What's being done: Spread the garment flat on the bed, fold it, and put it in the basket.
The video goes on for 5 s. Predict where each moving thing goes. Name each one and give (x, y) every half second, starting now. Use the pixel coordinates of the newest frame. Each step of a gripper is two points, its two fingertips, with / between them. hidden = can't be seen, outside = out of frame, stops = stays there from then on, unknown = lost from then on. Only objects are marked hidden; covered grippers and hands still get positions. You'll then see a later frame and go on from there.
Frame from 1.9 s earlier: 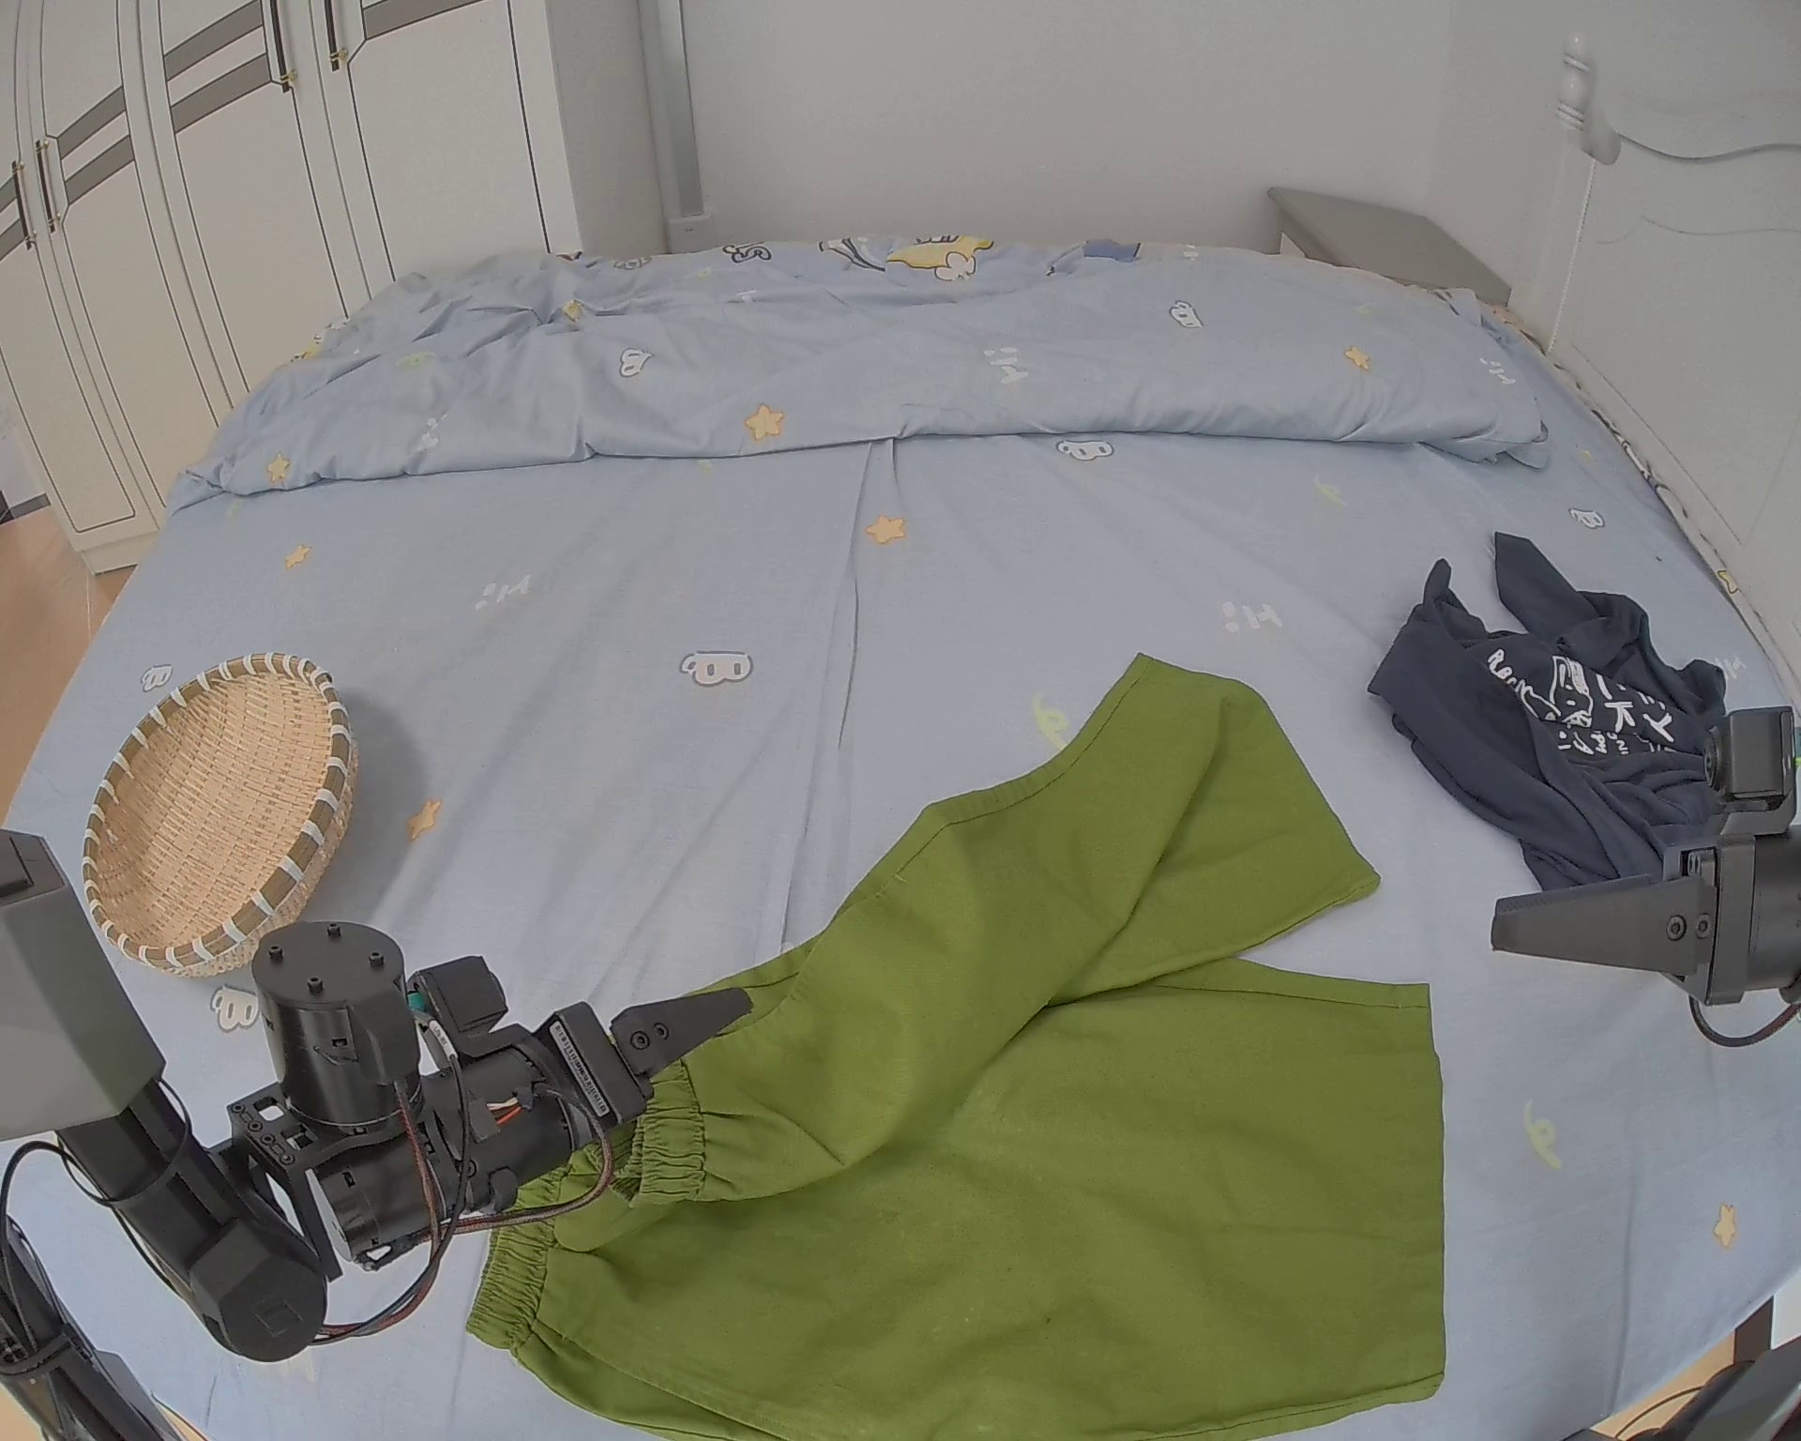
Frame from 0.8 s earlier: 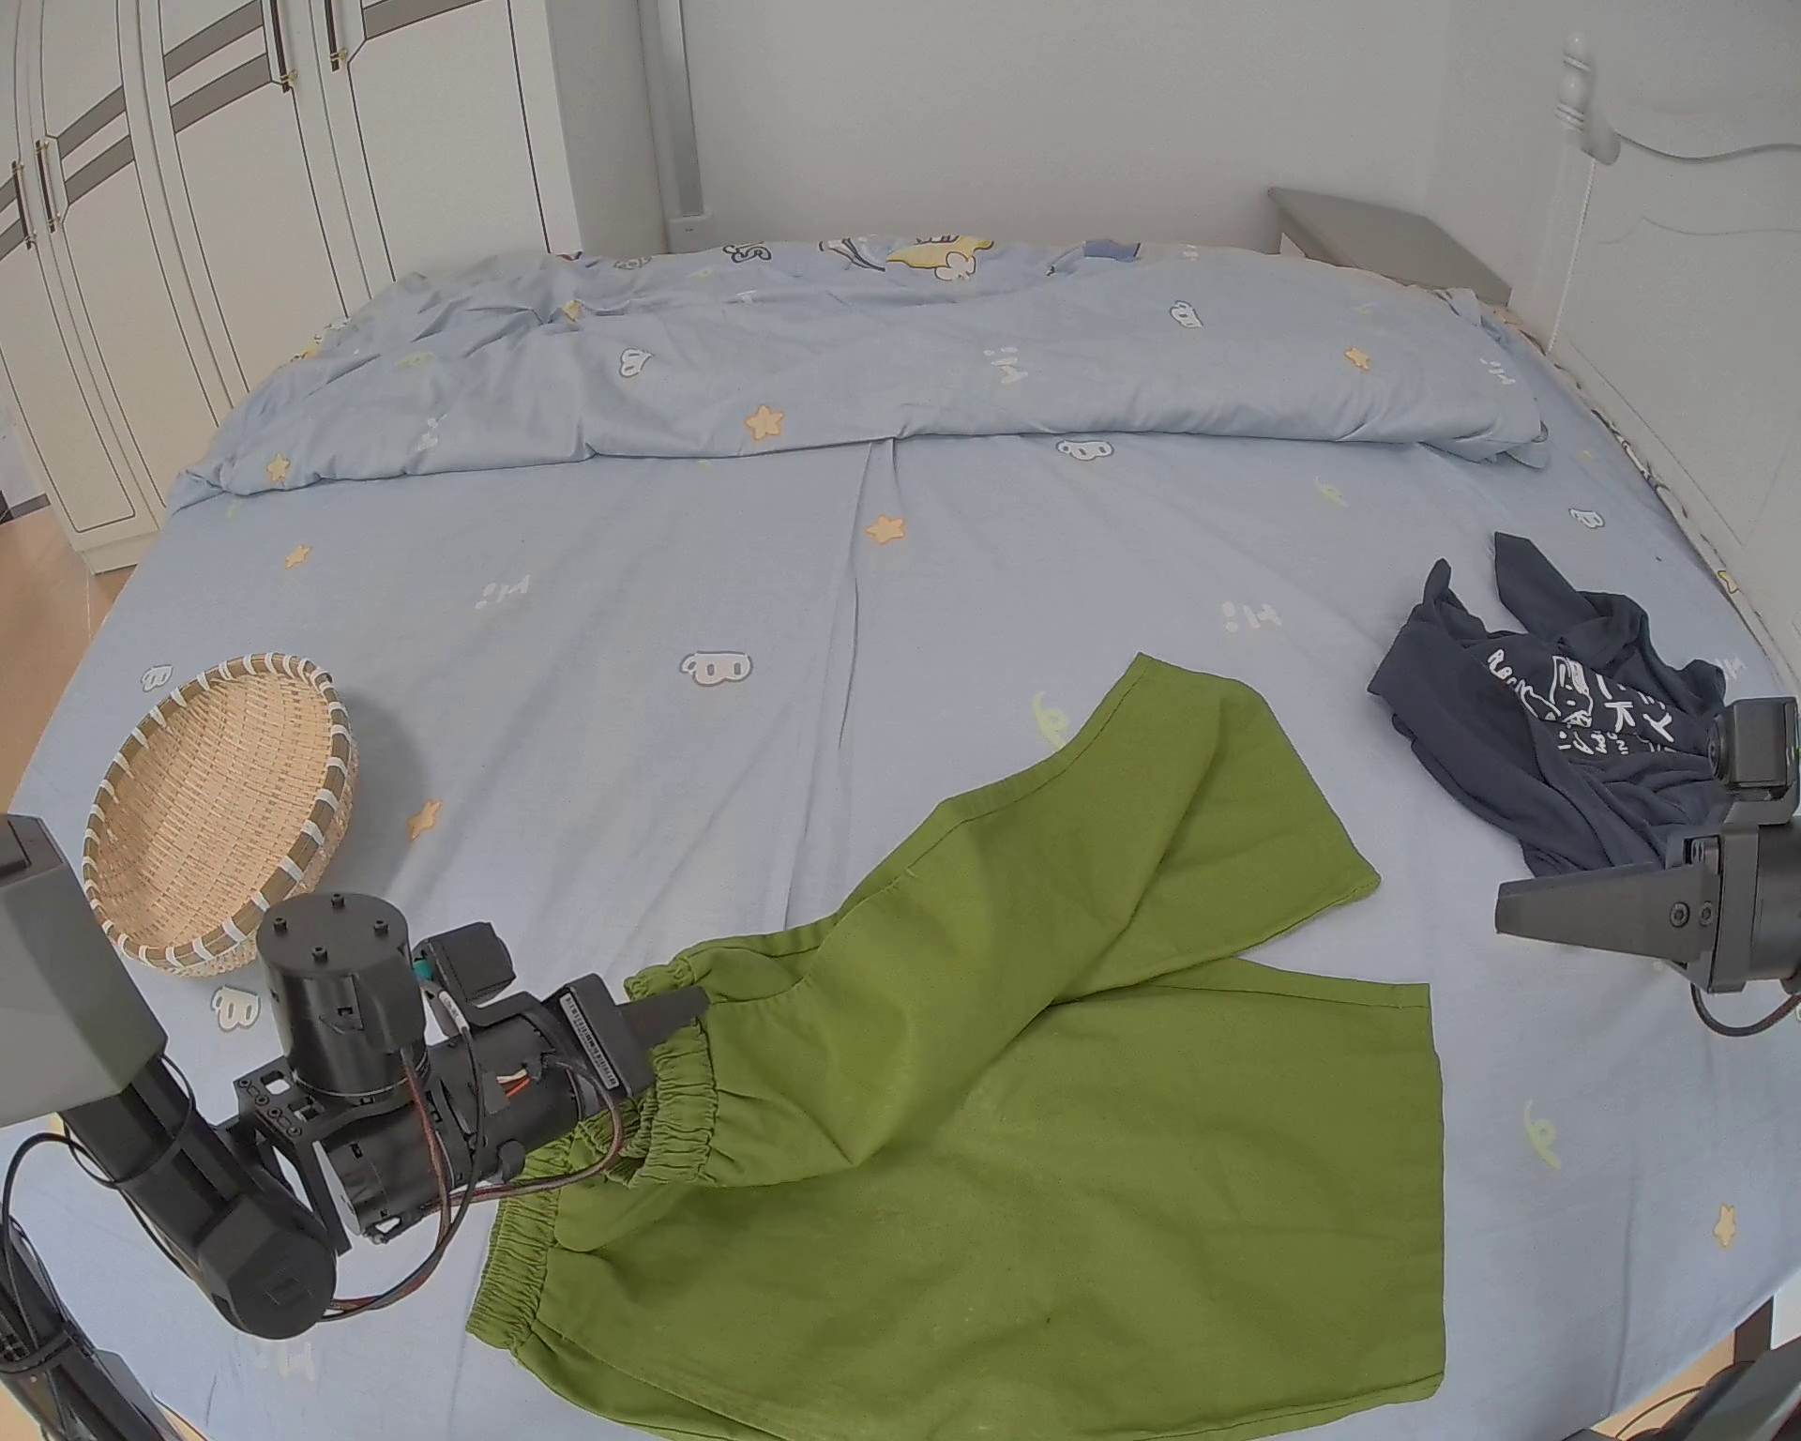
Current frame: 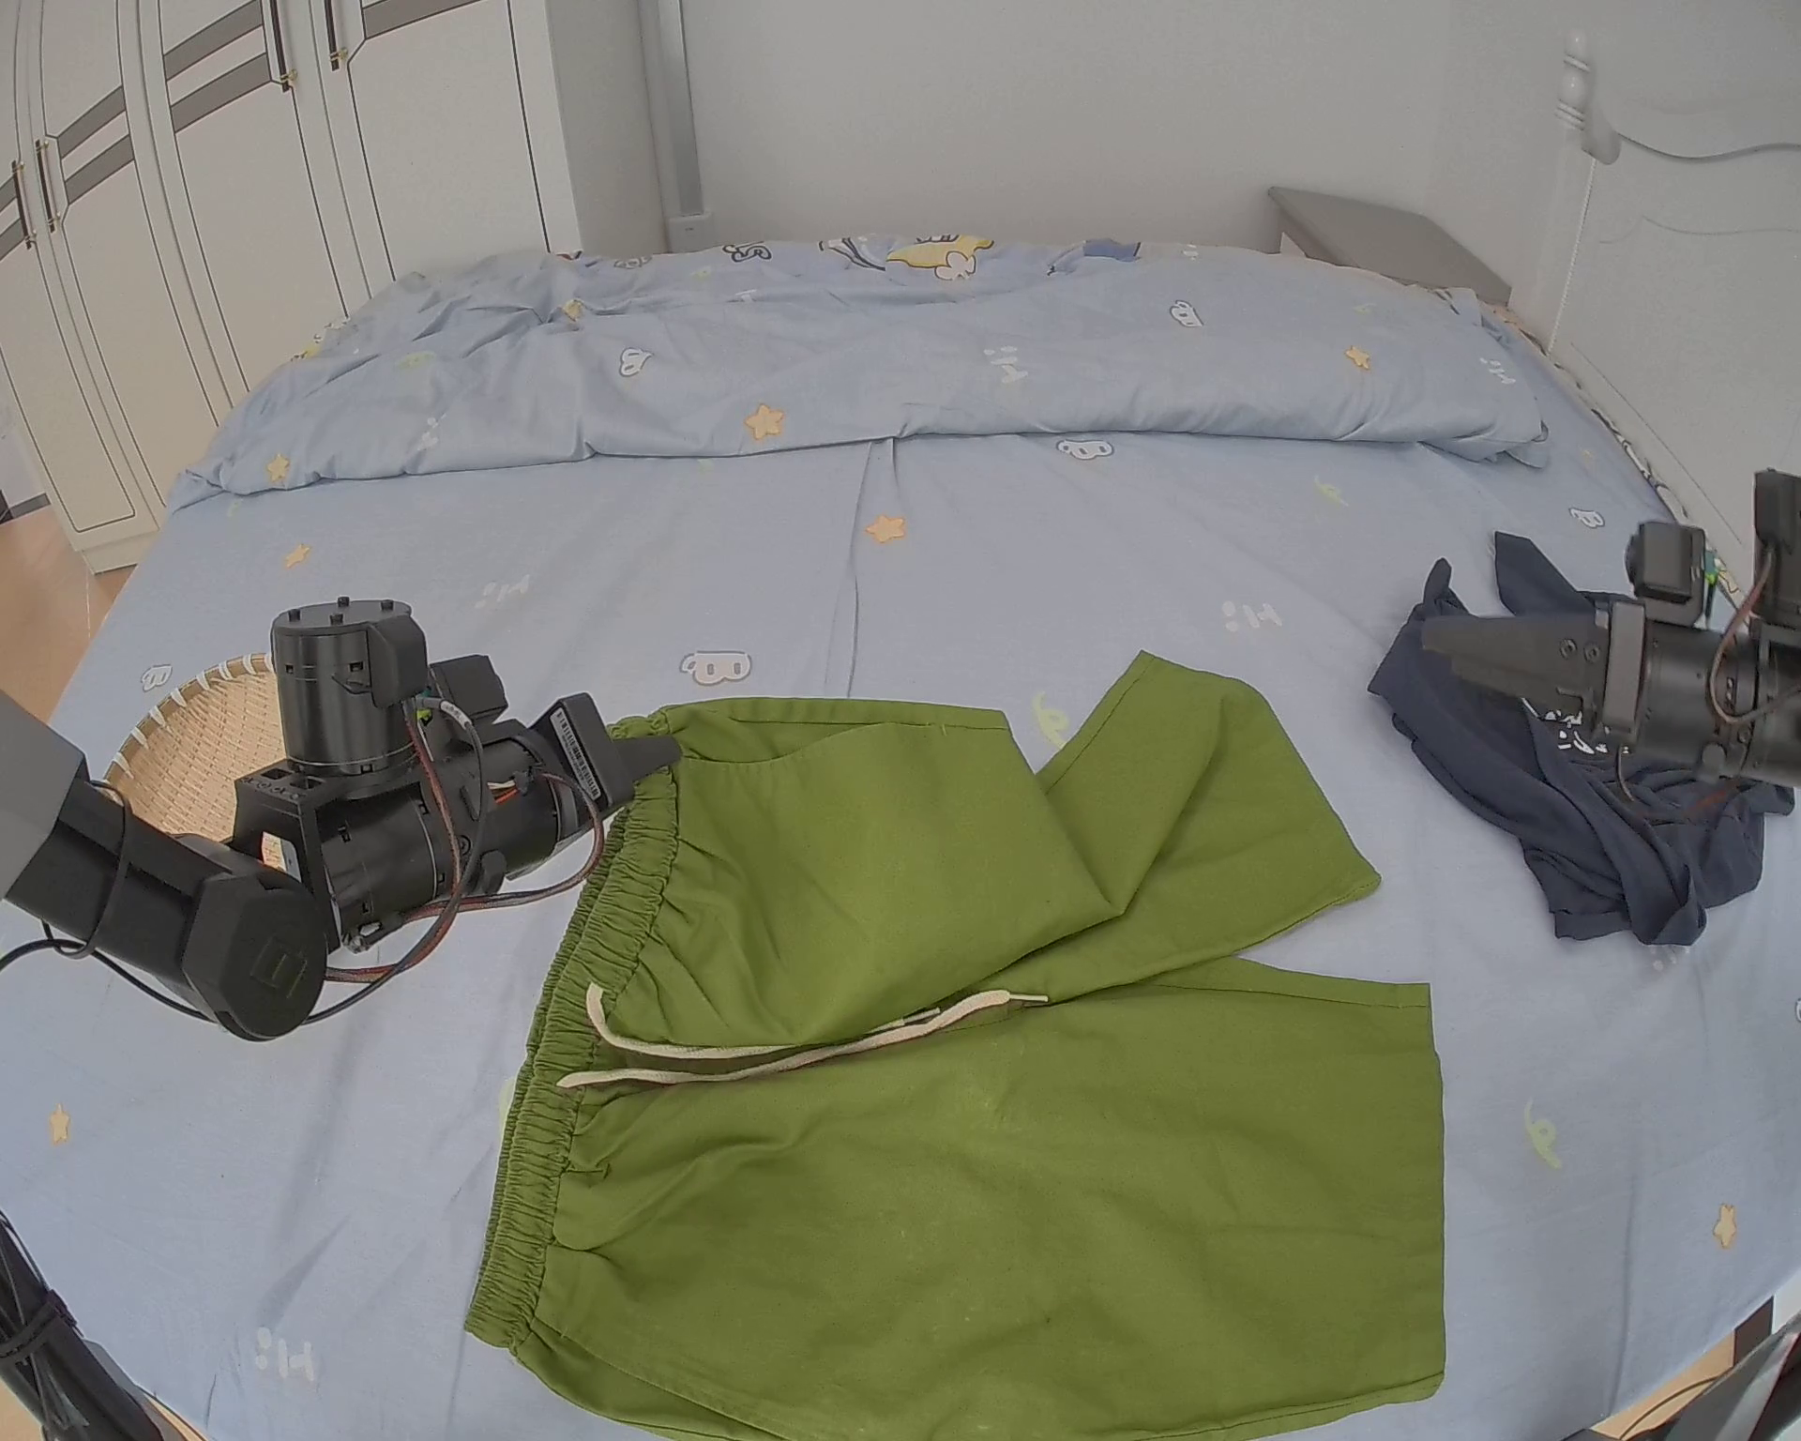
green shorts: (979, 1070) (988, 1086) (1004, 1103) (1007, 1106) (1007, 1106) (1007, 1106) (1007, 1106) (1007, 1105) (1005, 1096) (1002, 1075) (1002, 1047)
robot's left gripper: (655, 740)/(664, 733) (678, 814)/(687, 808) (721, 882)/(731, 877) (723, 890)/(732, 885) (722, 889)/(731, 884) (721, 884)/(730, 880) (721, 887)/(731, 882) (721, 886)/(730, 882) (720, 884)/(729, 879) (686, 788)/(694, 782) (661, 763)/(669, 758)
robot's right gripper: (1412, 642)/(1441, 670) (1290, 513)/(1336, 557) (1216, 564)/(1273, 602) (1184, 693)/(1254, 723) (1172, 640)/(1240, 665) (1174, 636)/(1241, 662) (1167, 681)/(1235, 707) (1166, 699)/(1217, 724) (1194, 723)/(1198, 726) (1240, 655)/(1243, 658) (1285, 616)/(1289, 619)

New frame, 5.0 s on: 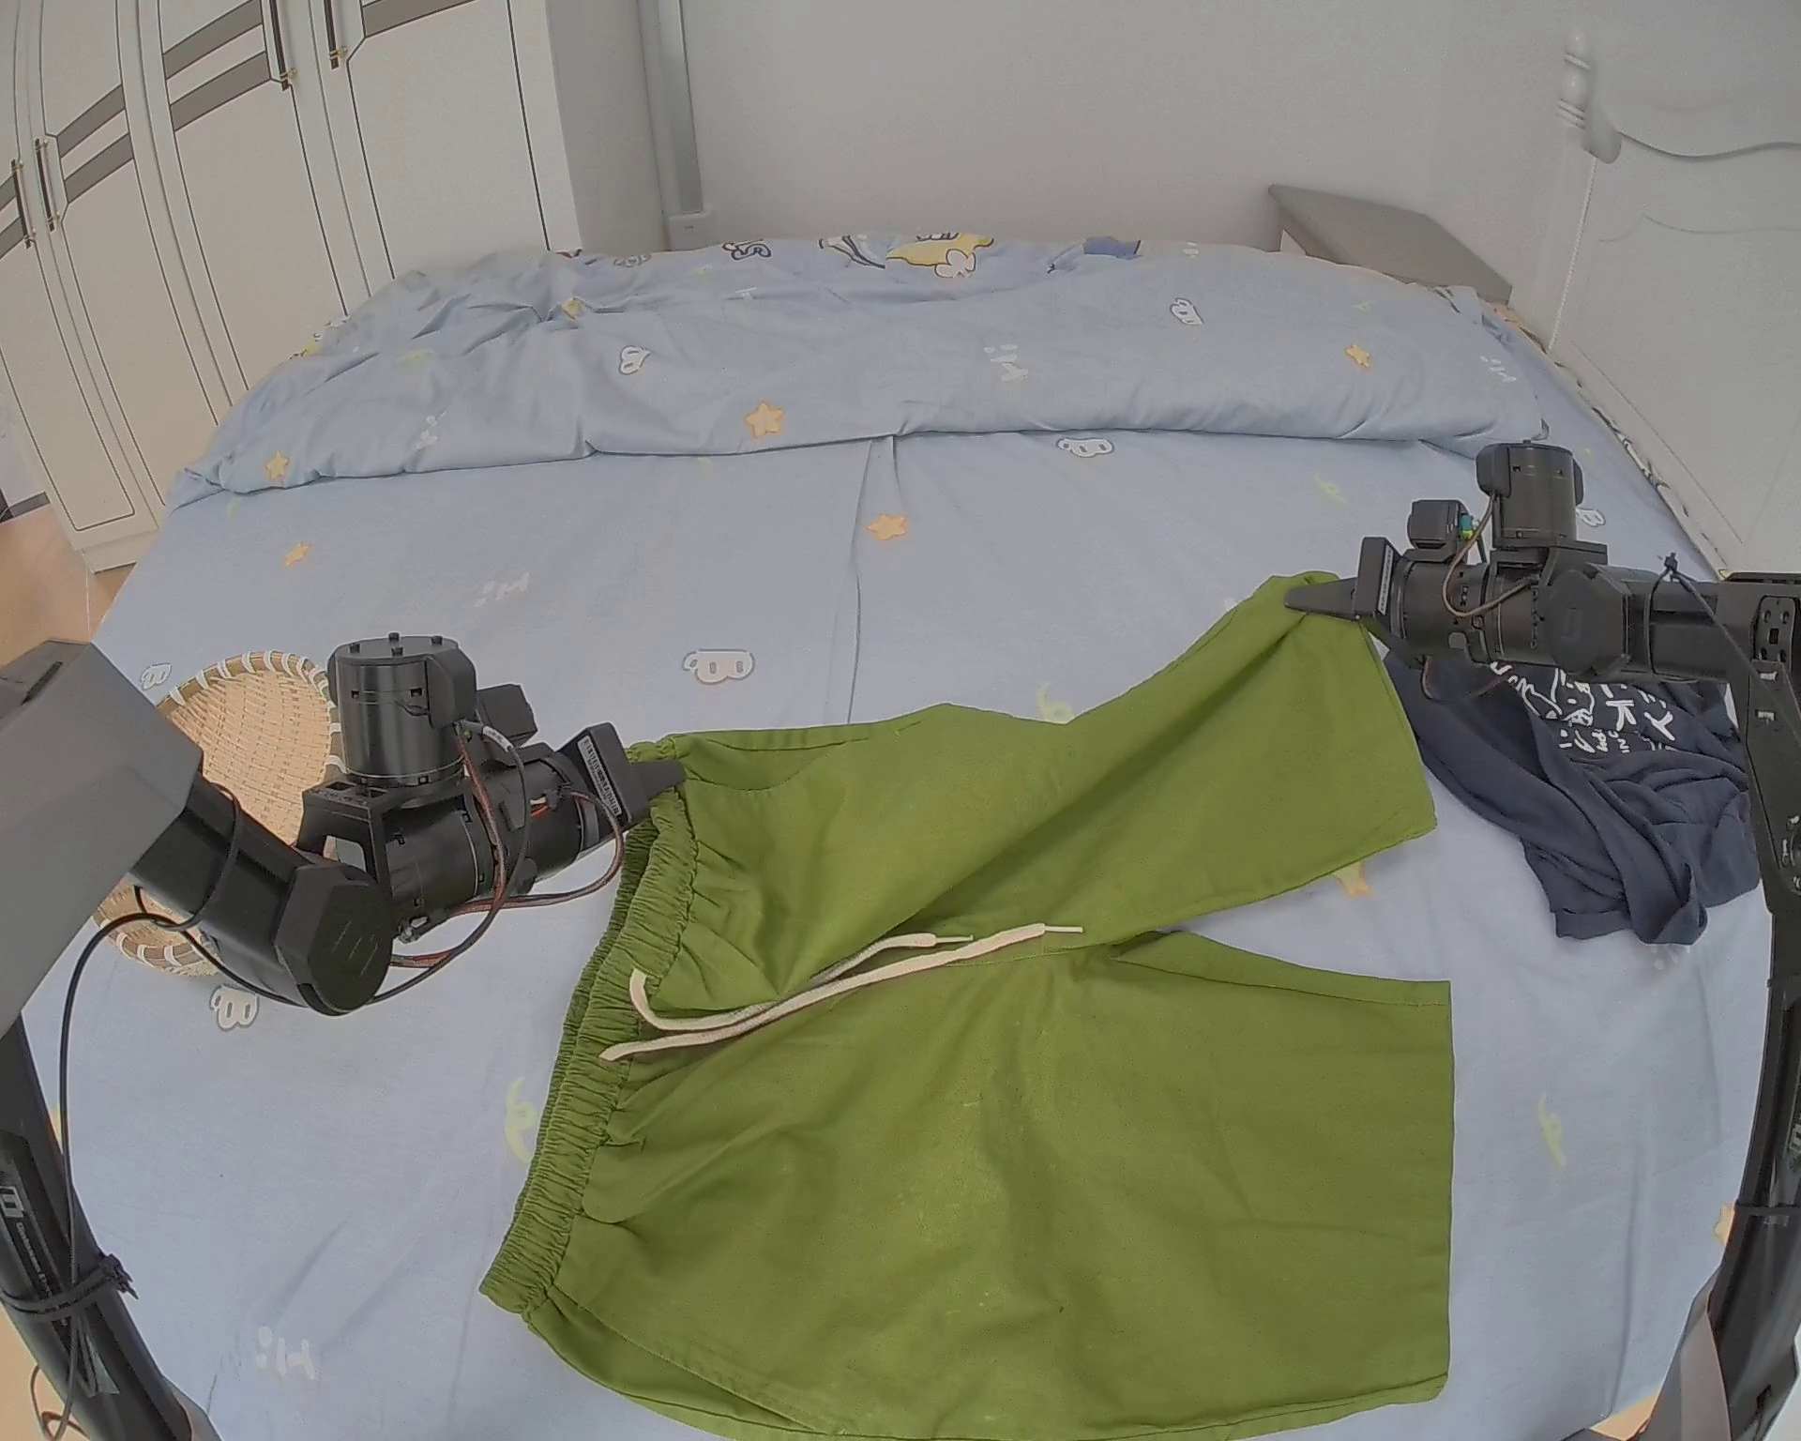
green shorts: (1002, 1047) (997, 1027) (1001, 1010) stops
robot's left gripper: (661, 763)/(669, 758) (637, 714)/(644, 709) (639, 683)/(646, 678) (638, 701)/(644, 695) (615, 727)/(670, 687) (584, 742)/(664, 680) (582, 820)/(671, 756) (540, 994)/(634, 945) (501, 1085)/(591, 1052) (519, 1144)/(609, 1114) (545, 1190)/(582, 1178)
robot's right gripper: (1285, 616)/(1289, 619) (1296, 659)/(1300, 662) (1295, 670)/(1298, 672) (1313, 658)/(1317, 661) (1296, 657)/(1334, 692) (1301, 587)/(1354, 654) (1261, 601)/(1312, 672) (1309, 613)/(1359, 690) (1371, 712)/(1411, 791) (1424, 697)/(1448, 774) (1423, 700)/(1447, 776)

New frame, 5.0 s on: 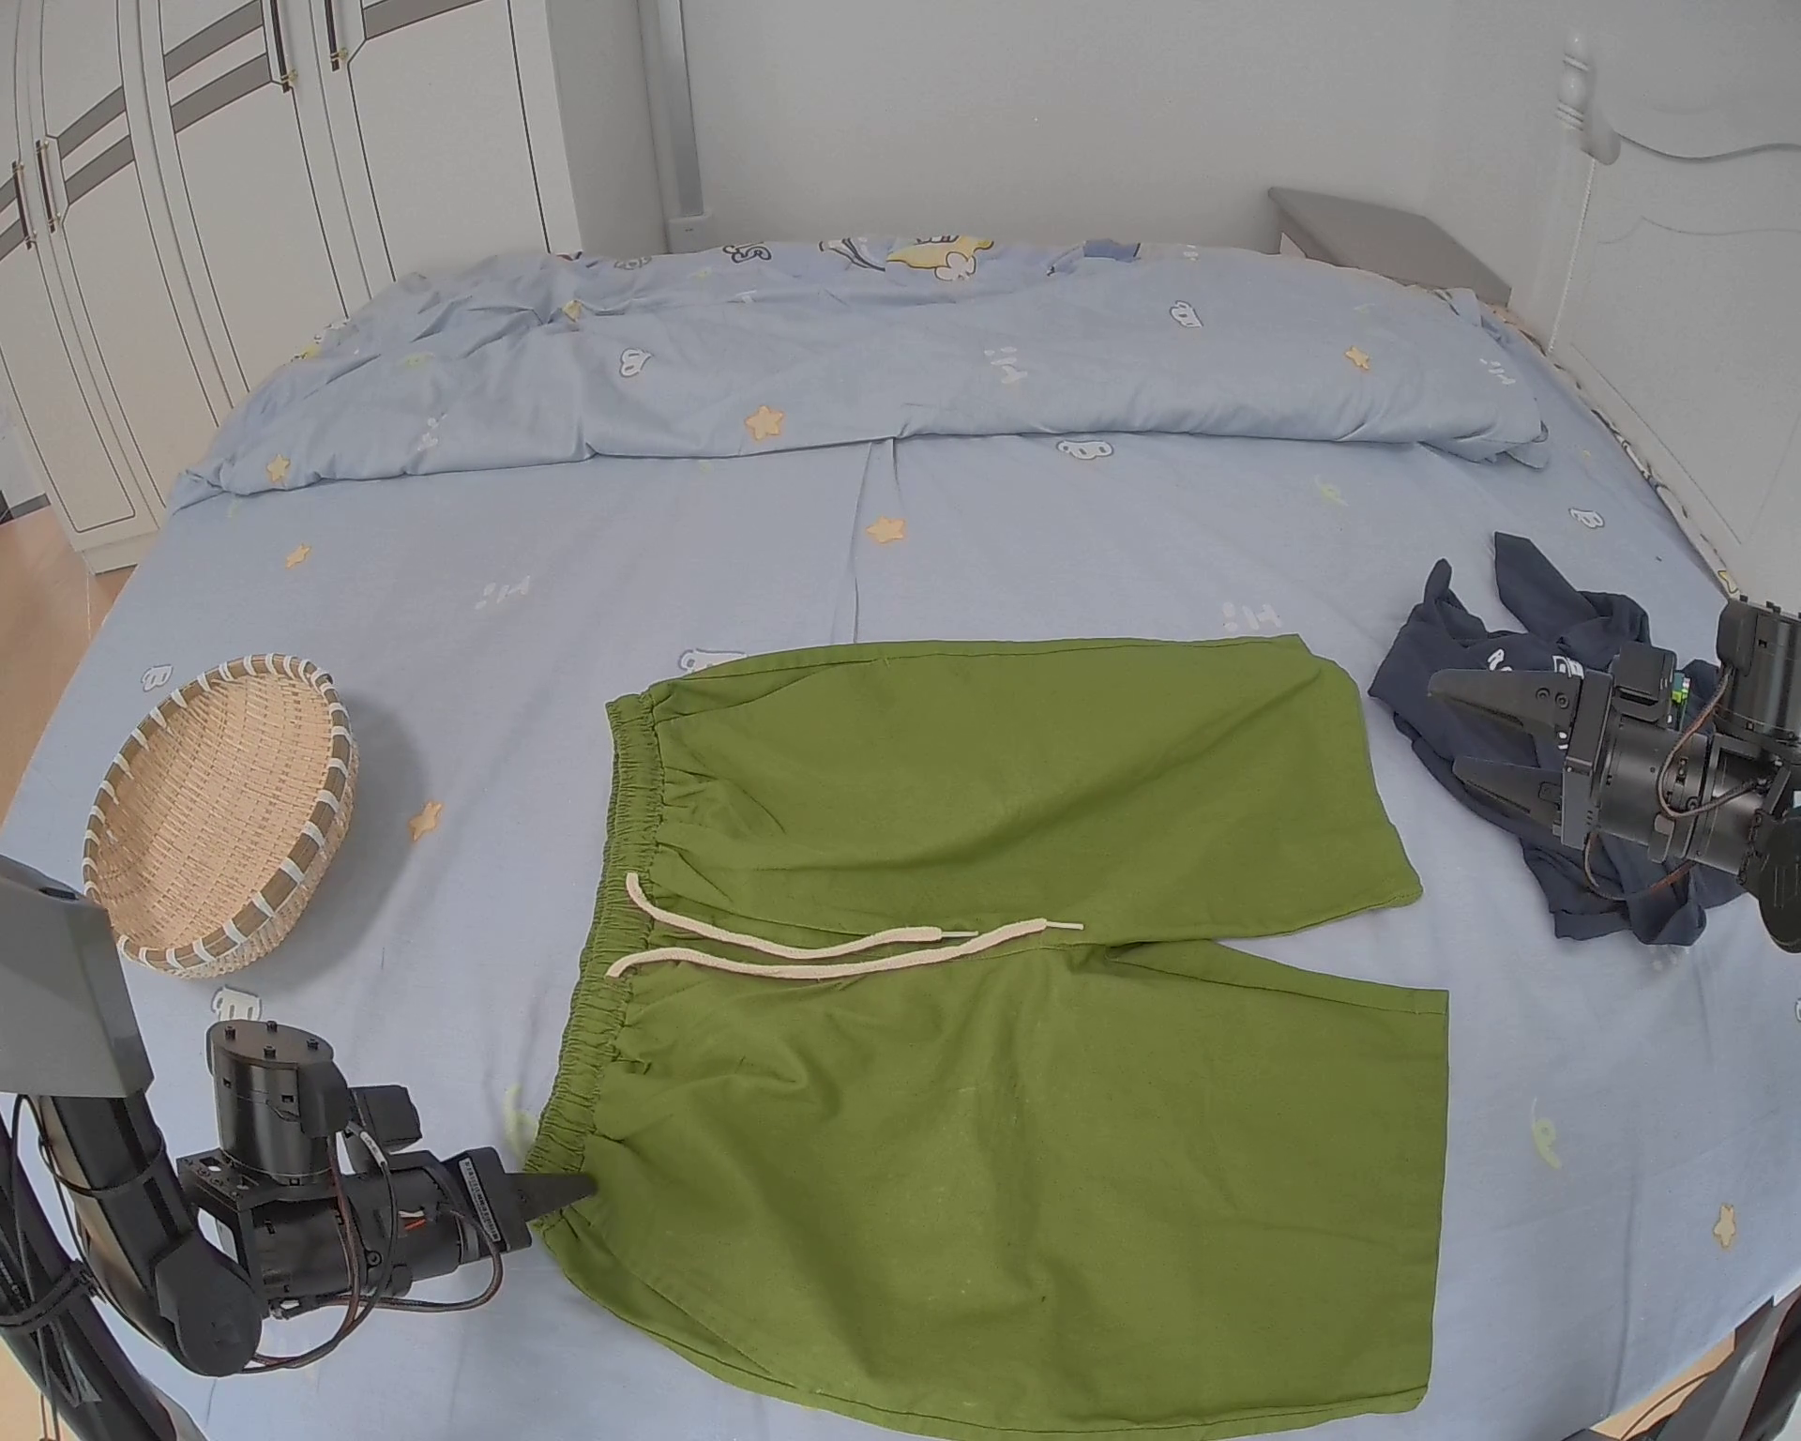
green shorts: (1002, 1008) (996, 1016) (988, 1041) stops
robot's left gripper: (545, 1190)/(582, 1178) (545, 1210)/(553, 1208) (512, 1282)/(521, 1279) (509, 1295)/(517, 1293) (462, 1314)/(564, 1290) (483, 1286)/(579, 1263) (511, 1242)/(602, 1218) (522, 1264)/(613, 1239) (531, 1270)/(602, 1251) (559, 1266)/(566, 1264) (559, 1265)/(567, 1263)
robot's right gripper: (1423, 700)/(1447, 776) (1422, 702)/(1446, 779) (1411, 718)/(1437, 793) (1403, 735)/(1429, 810) (1398, 802)/(1427, 868) (1408, 1088)/(1445, 1117) (1426, 1309)/(1470, 1291) (1429, 1345)/(1474, 1321) (1422, 1365)/(1468, 1340) (1420, 1371)/(1476, 1347) (1396, 1408)/(1456, 1373)

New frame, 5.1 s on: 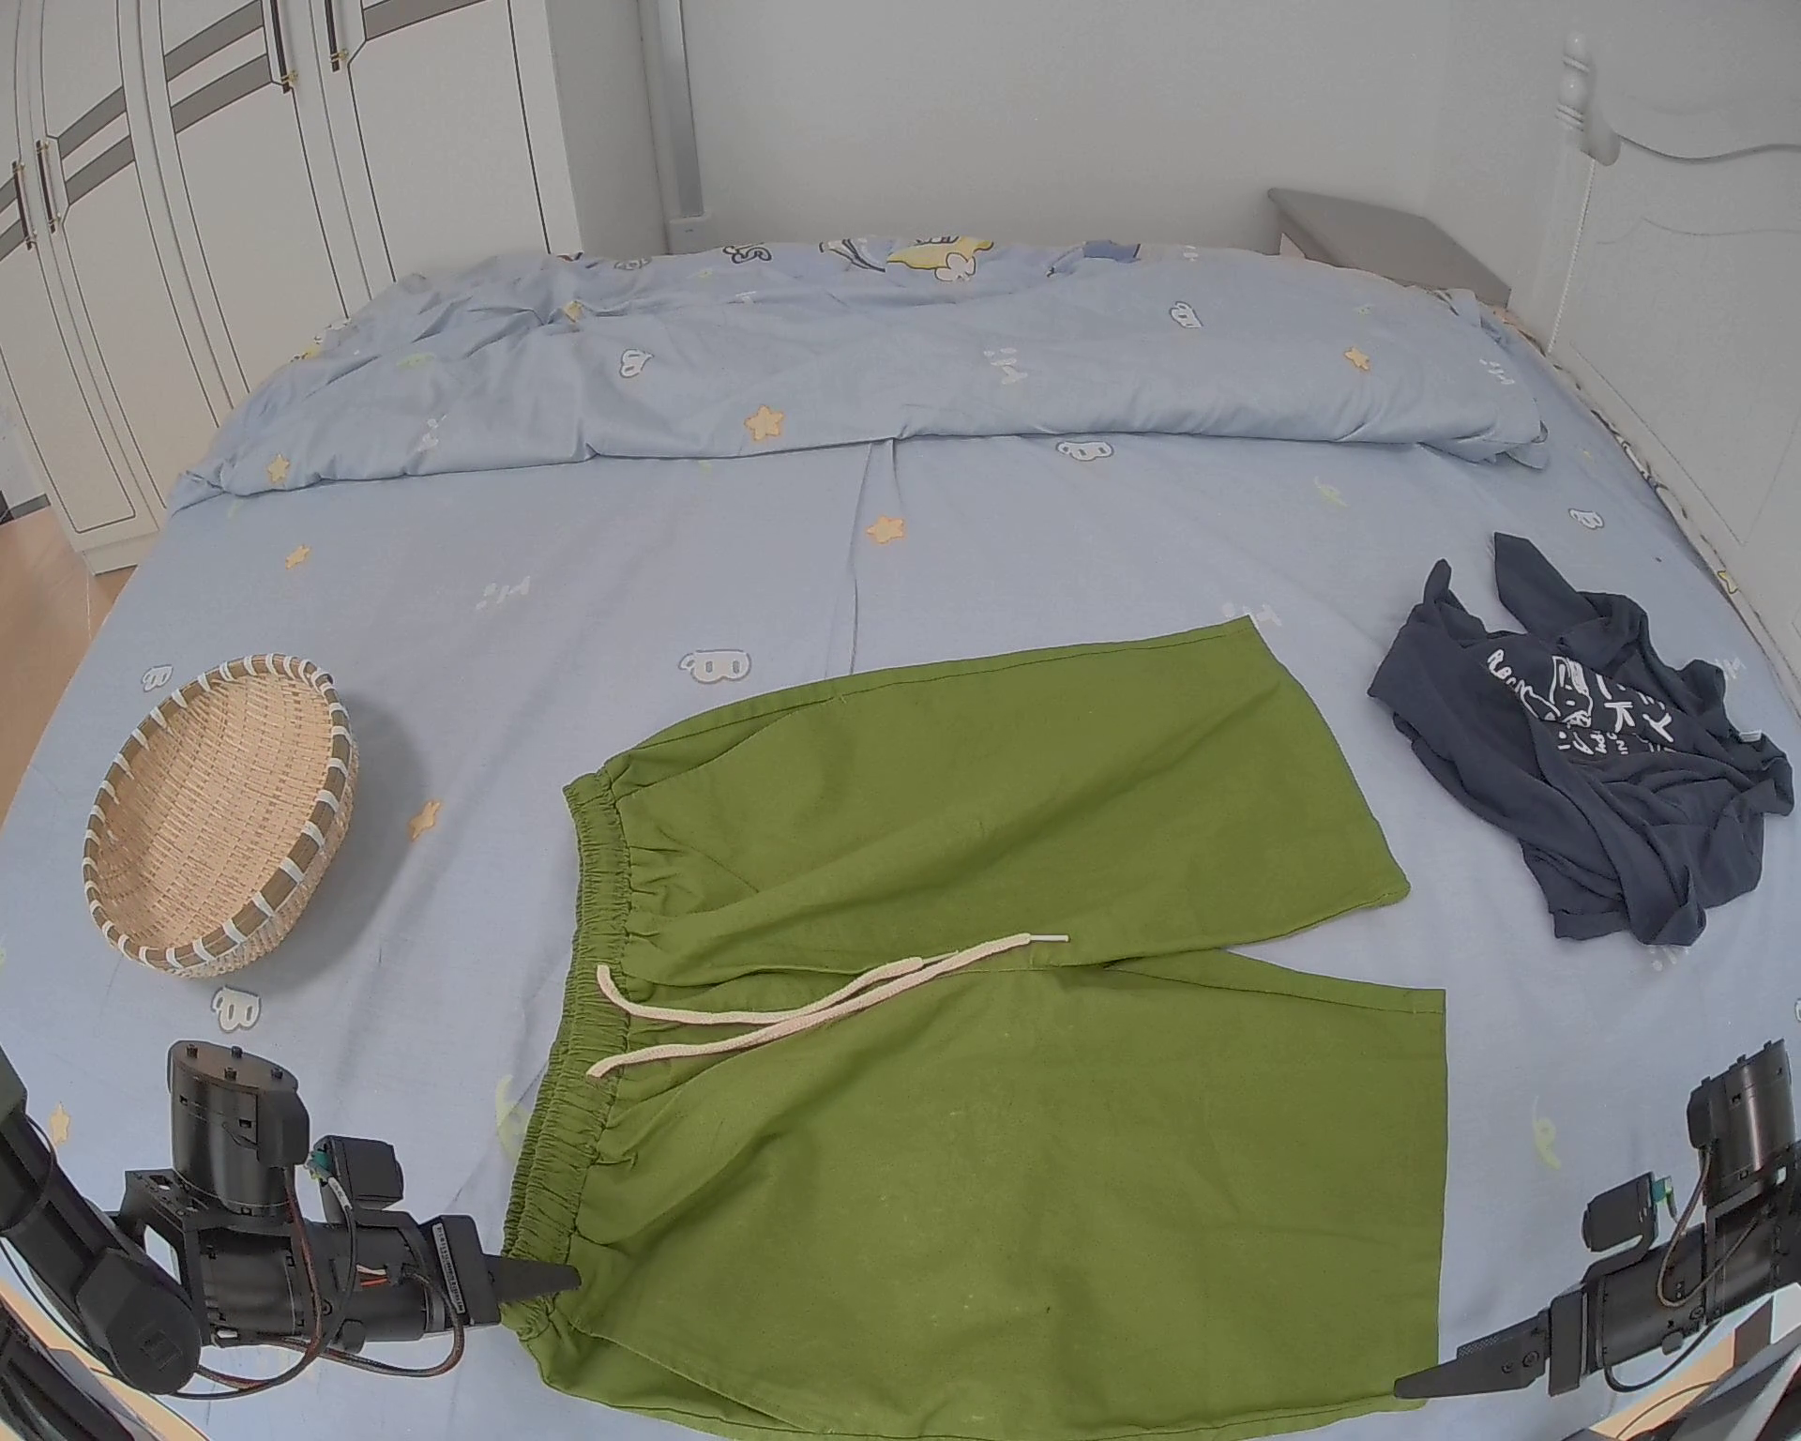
green shorts: (988, 1047) (988, 1047) (988, 1047) (988, 1047) (989, 1058) (990, 1068) (991, 1089) (988, 1086) (994, 1043) (1006, 972) (1019, 896)
robot's left gripper: (560, 1265)/(567, 1263) (560, 1264)/(567, 1262) (561, 1265)/(568, 1263) (561, 1266)/(568, 1263) (560, 1265)/(568, 1263) (560, 1268)/(567, 1266) (546, 1328)/(554, 1326) (542, 1296)/(550, 1294) (535, 1178)/(541, 1174) (543, 940)/(548, 933) (581, 804)/(587, 795)
robot's right gripper: (1390, 1395)/(1449, 1360) (1361, 1380)/(1423, 1354) (1349, 1397)/(1411, 1370) (1342, 1389)/(1403, 1358) (1355, 1388)/(1382, 1373) (1372, 1396)/(1375, 1394) outside (1405, 1412)/(1408, 1410) (1447, 1245)/(1449, 1243) (1483, 946)/(1485, 947) (1435, 707)/(1437, 709)

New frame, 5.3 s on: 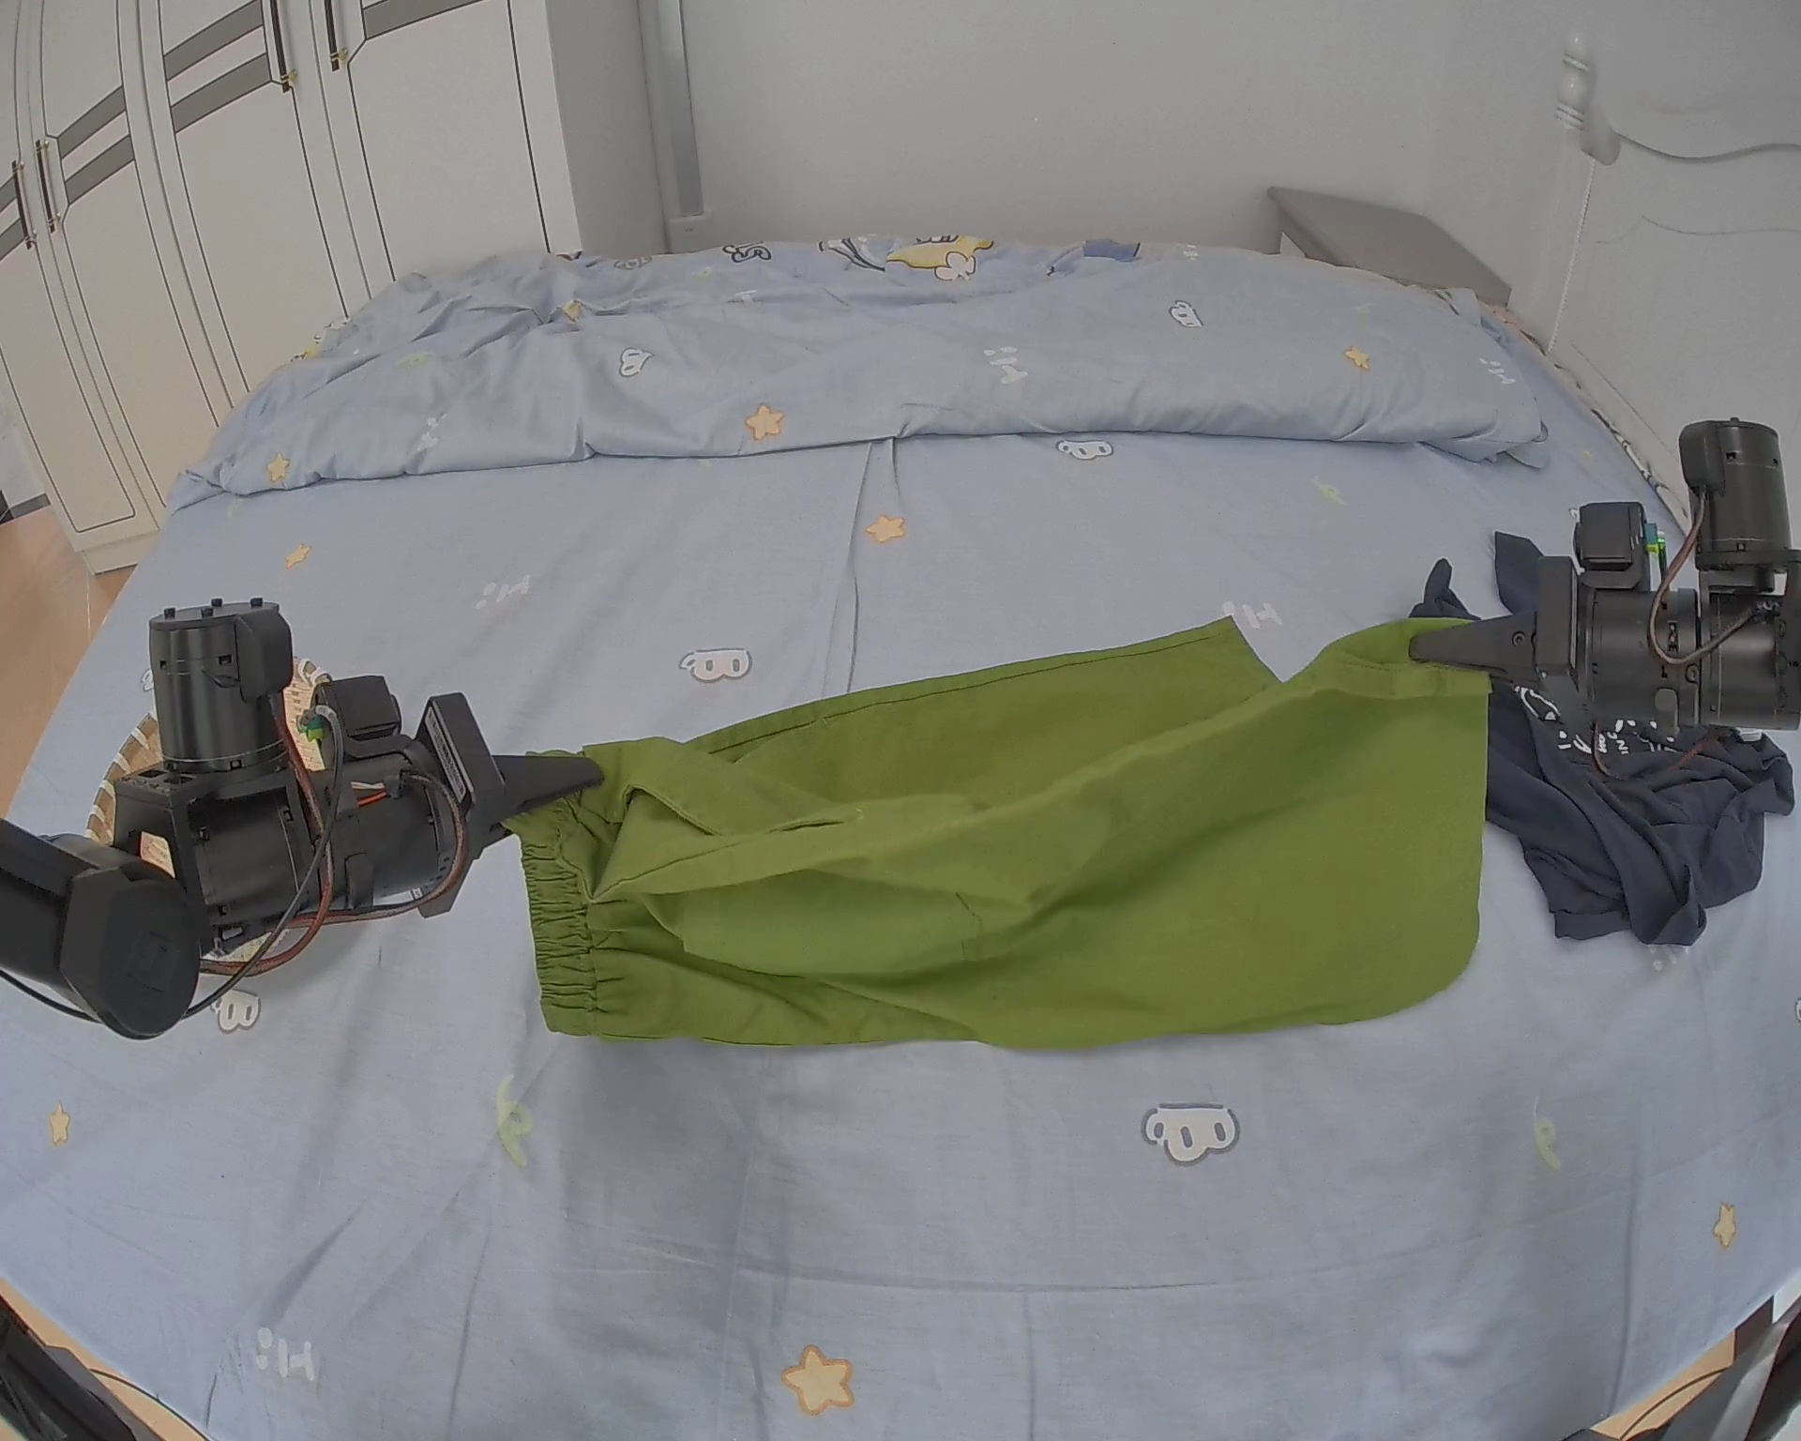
green shorts: (1027, 850) (1016, 825) (1016, 812) (1015, 801) (1010, 796) (1005, 796) (998, 799) (992, 807) (988, 809) (976, 801) (968, 797)
robot's left gripper: (578, 765)/(583, 756) (579, 725)/(584, 716) (591, 701)/(596, 692) (586, 694)/(592, 686) (598, 683)/(603, 674) (588, 683)/(593, 675) (595, 693)/(600, 685) (599, 707)/(605, 699) (604, 718)/(609, 710) (574, 767)/(637, 673) (556, 754)/(619, 656)
robot's right gripper: (1402, 659)/(1405, 662) (1363, 595)/(1366, 598) (1334, 598)/(1337, 601) (1312, 572)/(1316, 575) (1300, 593)/(1304, 596) (1277, 577)/(1281, 580) (1269, 601)/(1273, 605) (1244, 633)/(1249, 636) (1221, 635)/(1264, 663) (1194, 634)/(1276, 688) (1170, 676)/(1253, 736)

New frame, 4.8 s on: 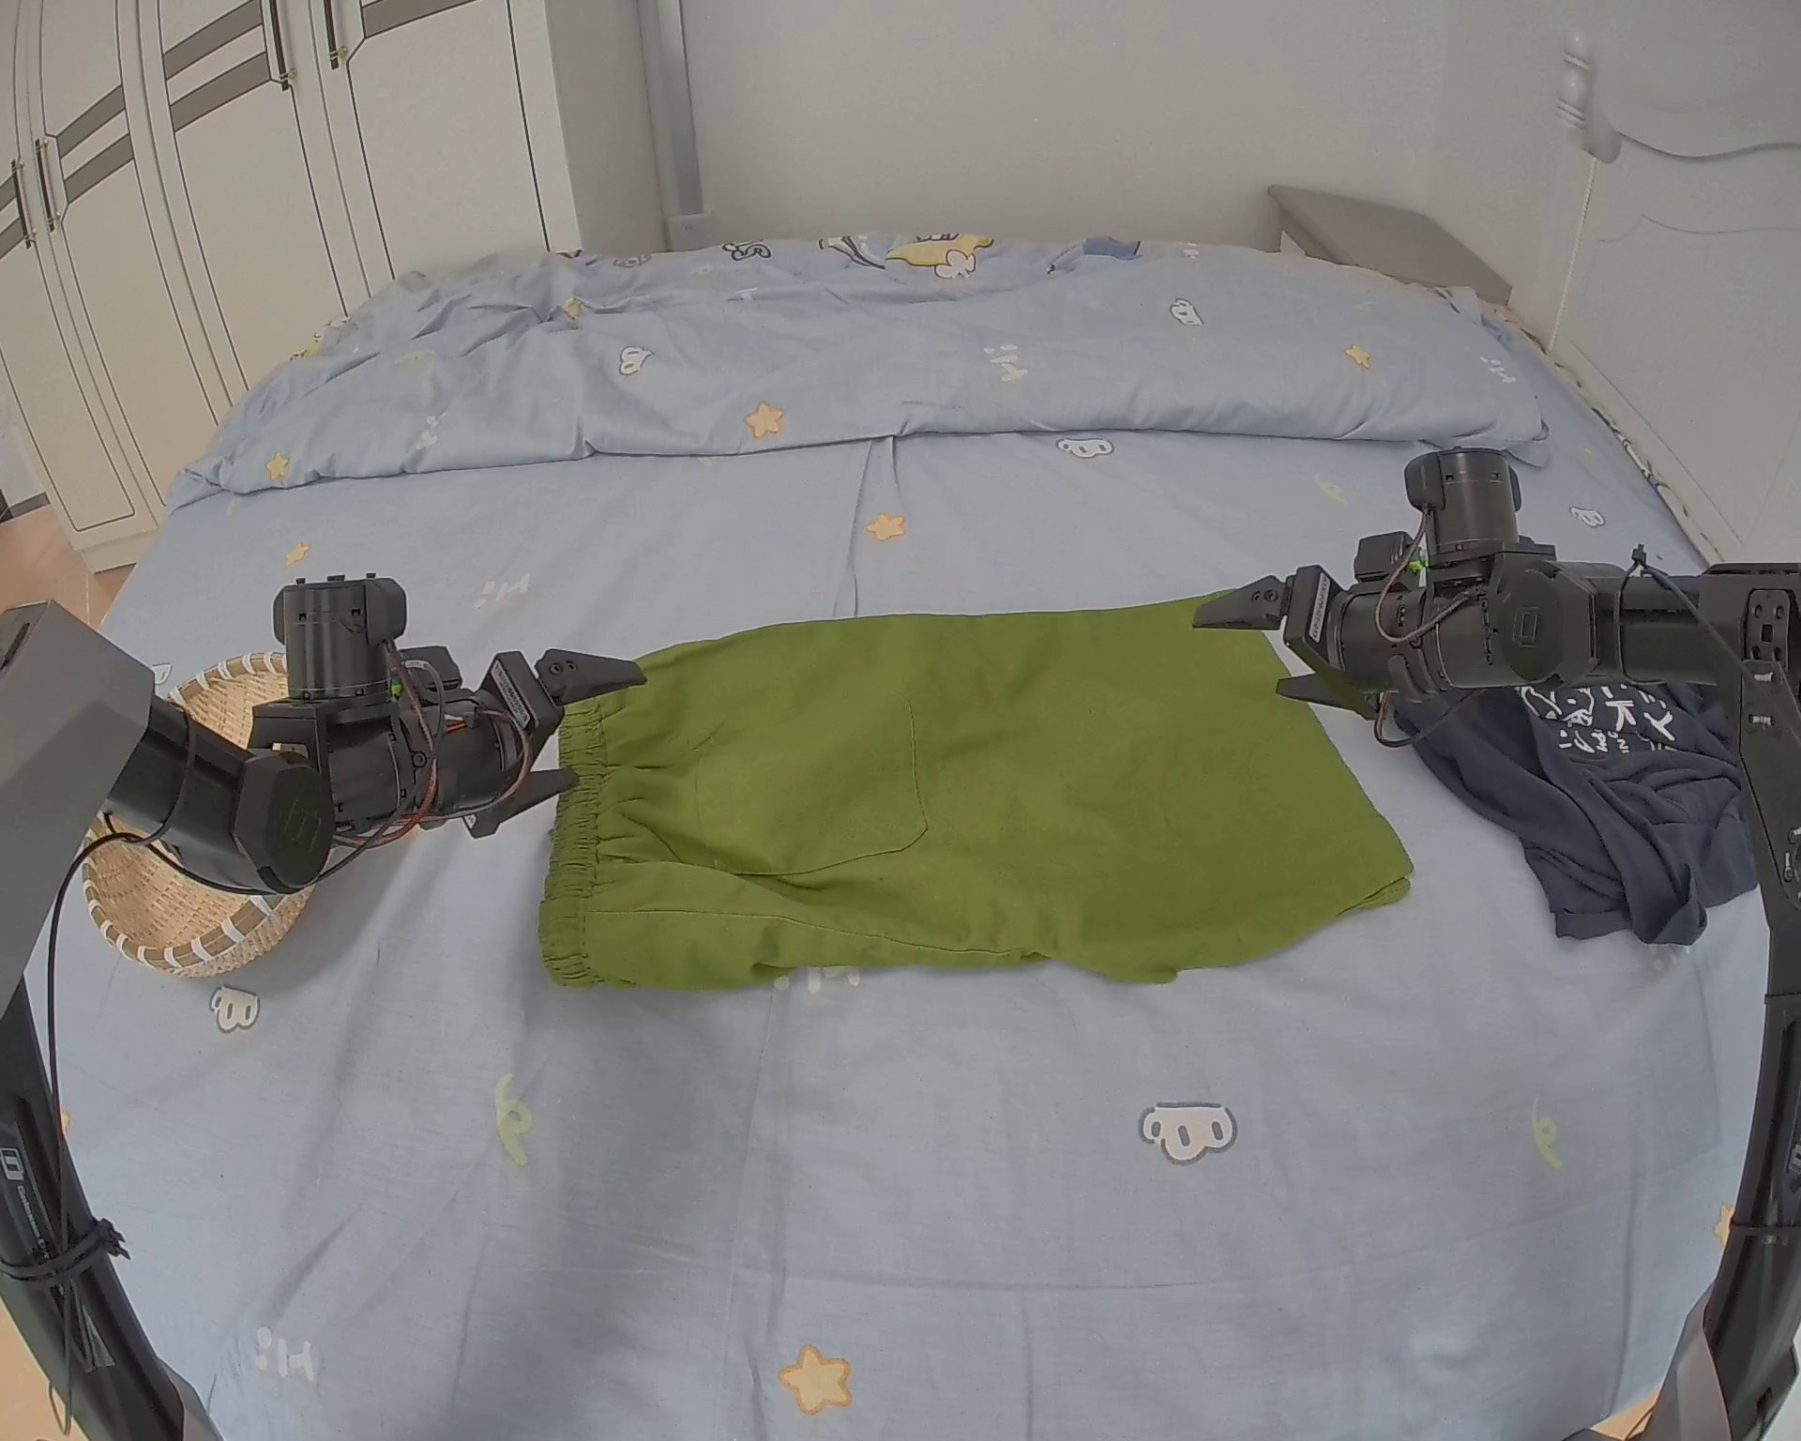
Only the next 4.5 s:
robot's left gripper: (565, 762)/(628, 667) (560, 787)/(626, 686) (604, 866)/(677, 774) (618, 1000)/(696, 921) (637, 1033)/(722, 960) (577, 955)/(656, 870) (510, 911)/(578, 819) (522, 929)/(587, 847) (566, 950)/(633, 878) (617, 956)/(658, 916)
robot's right gripper: (1187, 638)/(1268, 699) (1161, 761)/(1247, 817) (1178, 820)/(1258, 875) (1195, 812)/(1274, 868) (1243, 810)/(1314, 872) (1290, 767)/(1355, 841) (1318, 720)/(1378, 800) stops

